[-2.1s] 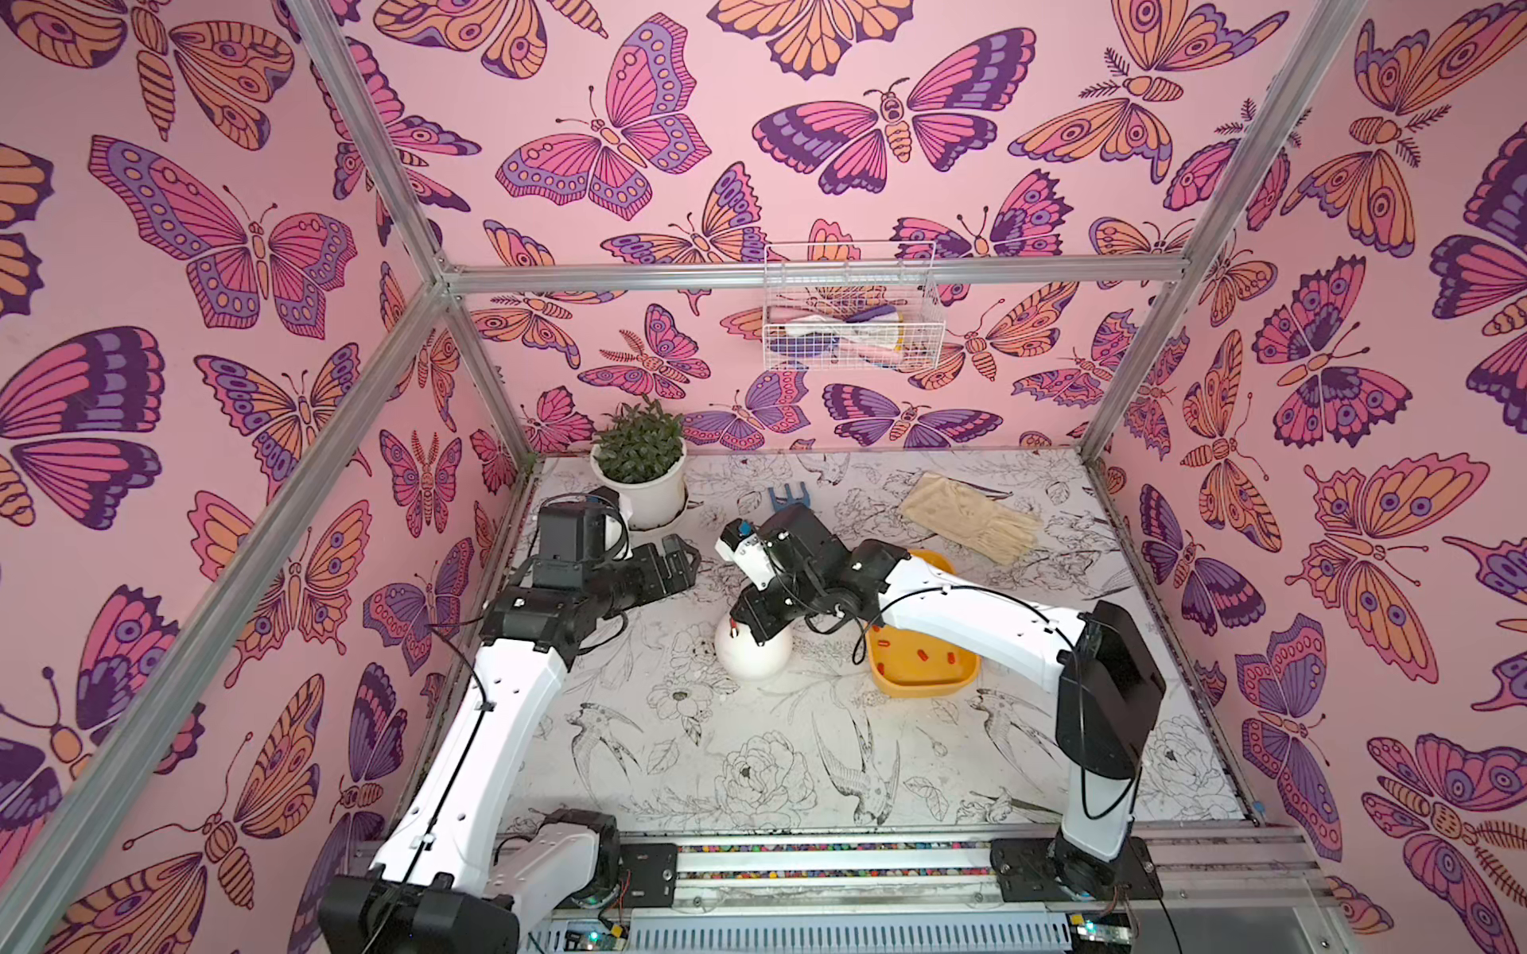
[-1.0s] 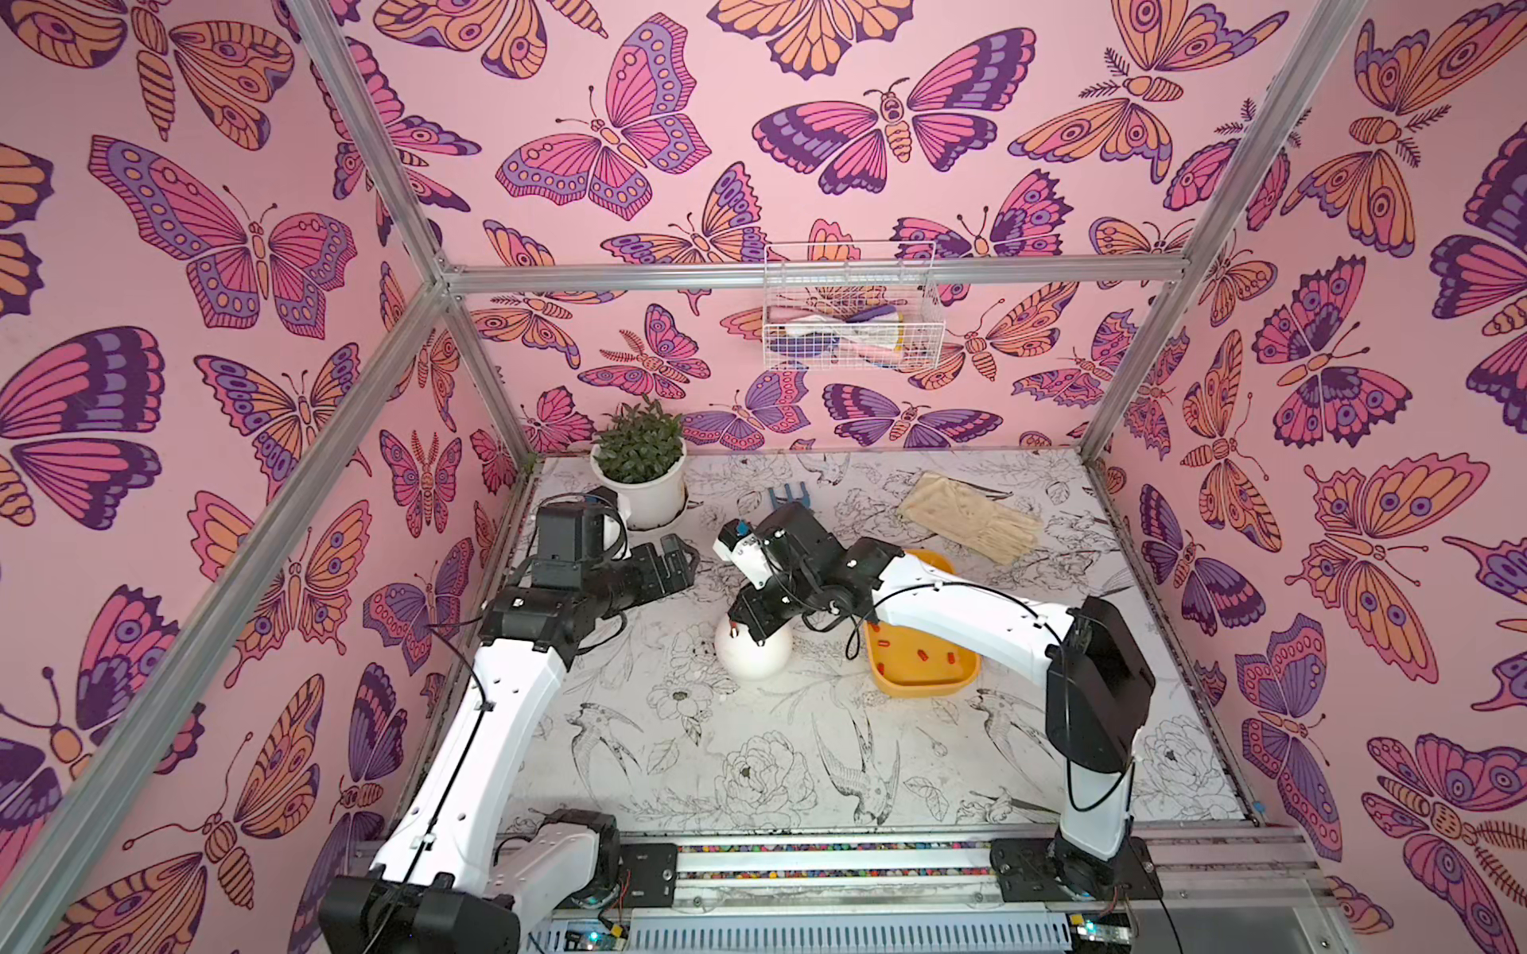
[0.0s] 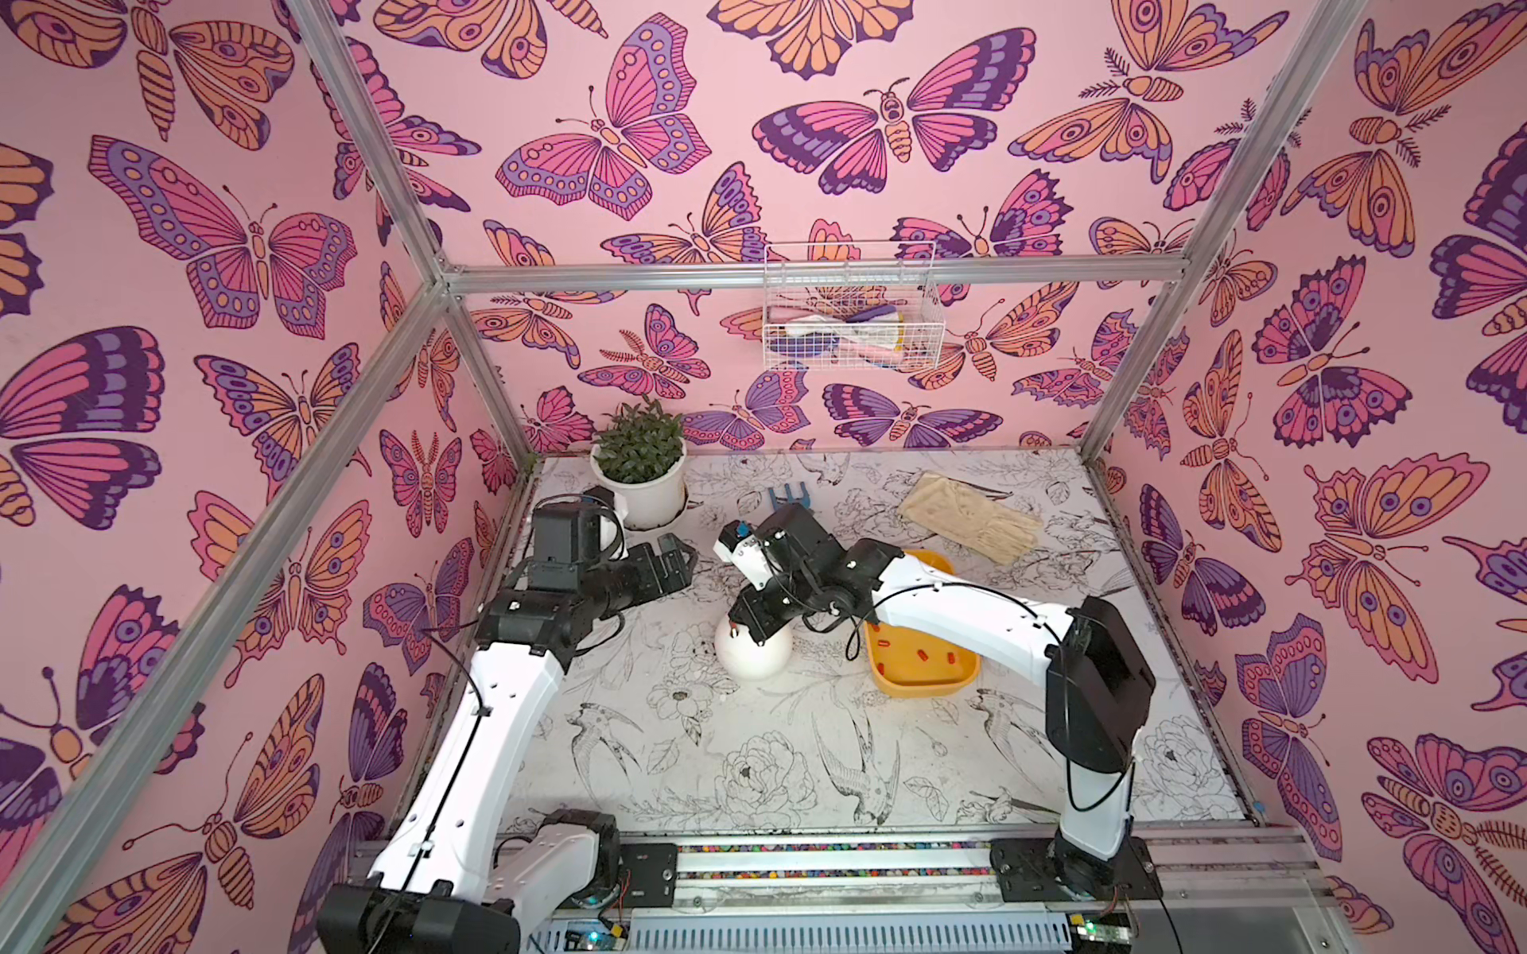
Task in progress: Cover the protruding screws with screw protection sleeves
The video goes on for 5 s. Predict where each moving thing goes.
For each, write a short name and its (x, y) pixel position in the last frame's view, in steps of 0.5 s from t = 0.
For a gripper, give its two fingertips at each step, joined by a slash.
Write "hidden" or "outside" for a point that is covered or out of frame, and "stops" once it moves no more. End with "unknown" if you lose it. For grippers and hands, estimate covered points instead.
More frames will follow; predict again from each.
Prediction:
robot's right gripper: (731, 617)/(731, 617) (735, 624)/(735, 624) (736, 621)/(736, 620) (734, 619)/(734, 619) (730, 621)/(731, 621) (730, 622)/(730, 622) (729, 622)/(730, 621) (767, 577)/(775, 572) (896, 583)/(911, 577) (904, 591)/(918, 586) (892, 607)/(903, 603)

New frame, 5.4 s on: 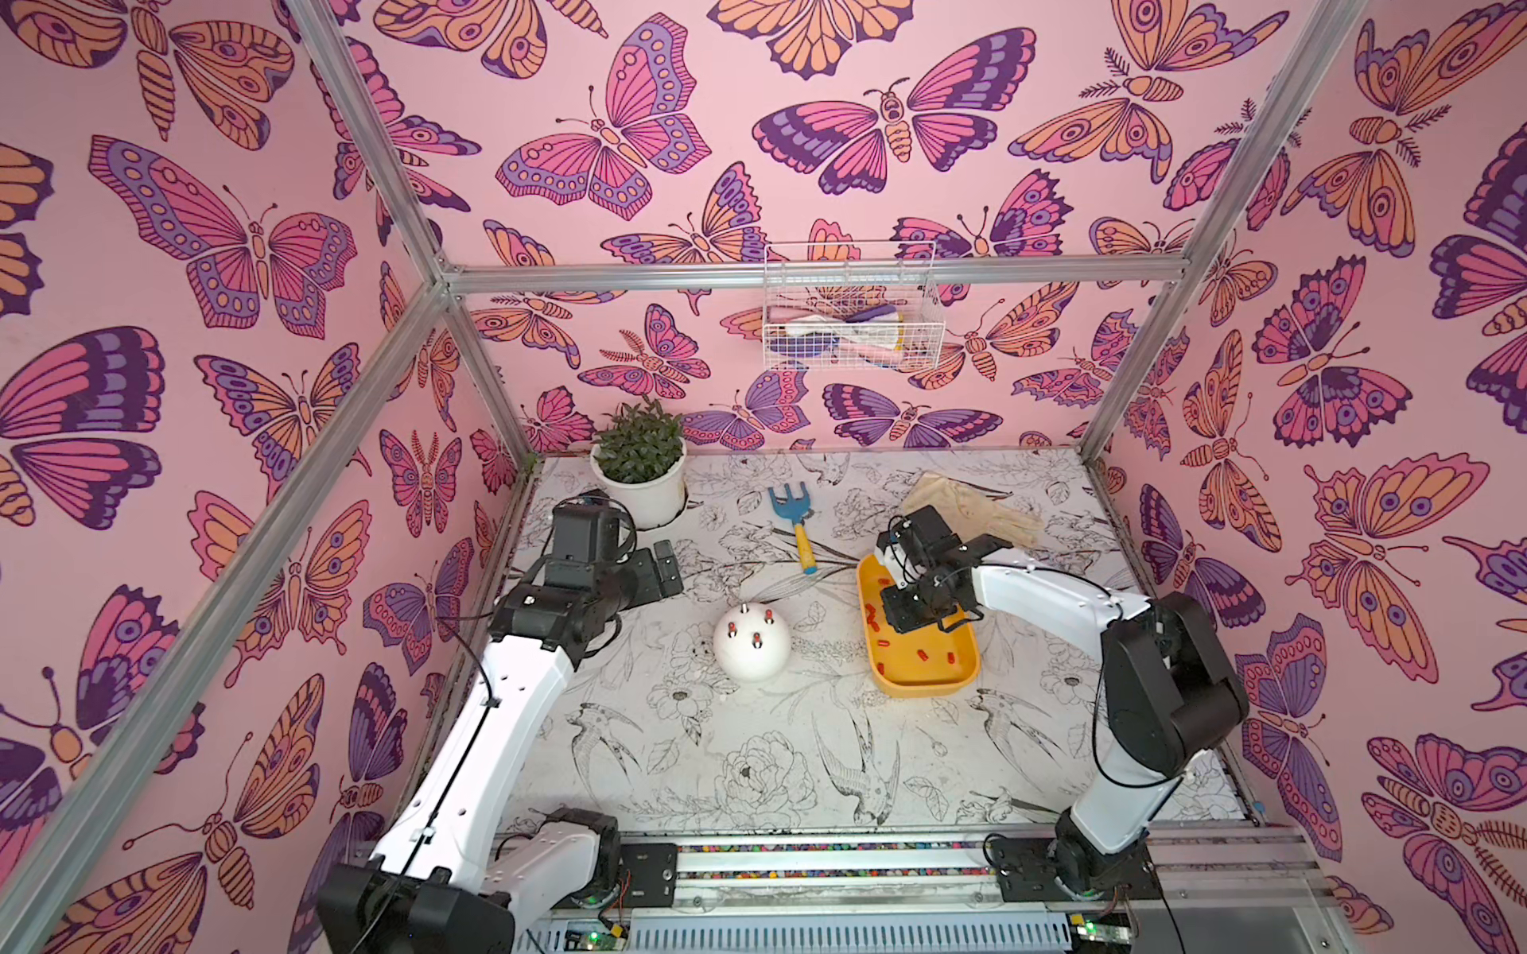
robot's right gripper: (888, 620)/(898, 617) (881, 634)/(891, 631) (877, 634)/(888, 631) (873, 633)/(884, 630) (872, 627)/(877, 626) (883, 627)/(887, 626) (907, 621)/(910, 620) (915, 631)/(919, 630) (913, 634)/(924, 633) stops

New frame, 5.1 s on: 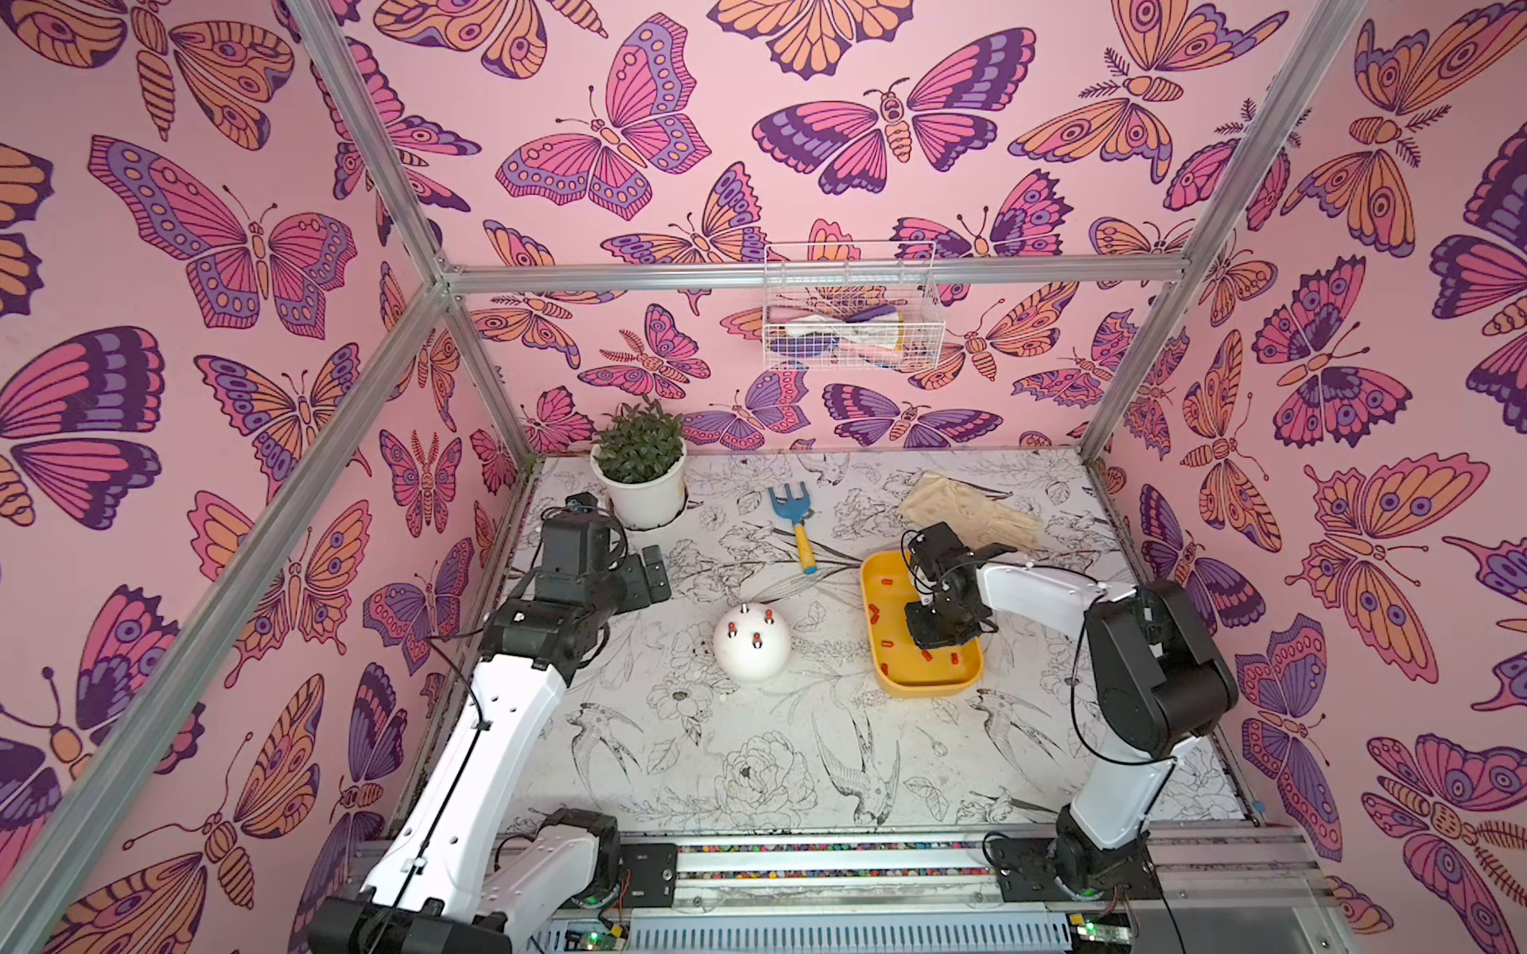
robot's left gripper: (596, 573)/(660, 558) (604, 574)/(667, 559) (697, 554)/(757, 547) (787, 551)/(841, 549) (846, 547)/(896, 547) (867, 557)/(917, 559) (871, 562)/(921, 564) (863, 560)/(914, 561) (832, 535)/(884, 533) (821, 537)/(874, 534) (813, 536)/(867, 533)
robot's right gripper: (922, 643)/(930, 642) (922, 643)/(927, 642) (916, 618)/(921, 618) (907, 597)/(912, 596) (904, 590)/(909, 589) (908, 586)/(913, 585) (913, 583)/(918, 582) (920, 587)/(928, 587) (909, 616)/(925, 616) (904, 643)/(921, 638) (902, 646)/(919, 639)

